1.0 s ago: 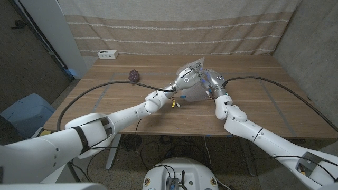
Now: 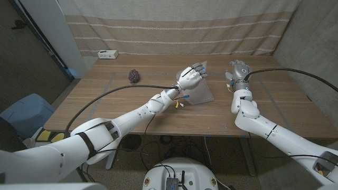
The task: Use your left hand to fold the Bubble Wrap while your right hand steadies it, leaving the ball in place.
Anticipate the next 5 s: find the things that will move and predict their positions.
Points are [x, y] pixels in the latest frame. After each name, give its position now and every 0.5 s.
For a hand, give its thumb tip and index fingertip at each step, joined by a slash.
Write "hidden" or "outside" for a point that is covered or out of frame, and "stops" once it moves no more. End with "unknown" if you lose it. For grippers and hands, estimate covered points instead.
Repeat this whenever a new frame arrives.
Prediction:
left robot hand: [204, 76]/[208, 74] [209, 80]/[217, 72] [213, 84]/[226, 69] [213, 77]/[220, 66] [201, 67]/[204, 62] [190, 64]/[193, 61] [183, 66]/[187, 63] [178, 70]/[181, 68] [175, 75]/[178, 73] [175, 79]/[178, 77] [176, 81]/[179, 80]
right robot hand: [227, 72]/[231, 62] [225, 63]/[229, 53] [223, 54]/[227, 43] [221, 54]/[224, 43] [216, 55]/[218, 47] [212, 60]/[213, 52] [206, 67]/[207, 59] [198, 74]/[198, 68] [191, 81]/[190, 75] [186, 86]/[185, 82] [184, 90]/[182, 87]

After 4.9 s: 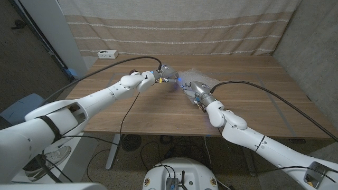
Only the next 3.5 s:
left robot hand: [176, 81]/[179, 79] [177, 83]/[179, 82] [177, 84]/[179, 83] [177, 83]/[180, 82] [177, 74]/[179, 71] [175, 67]/[177, 65] [170, 62]/[173, 60] [166, 60]/[168, 58]
right robot hand: [184, 89]/[182, 86] [183, 92]/[182, 89] [184, 92]/[183, 90] [185, 92]/[184, 89] [186, 83]/[185, 79] [190, 75]/[189, 71] [199, 68]/[196, 64] [206, 63]/[204, 60]

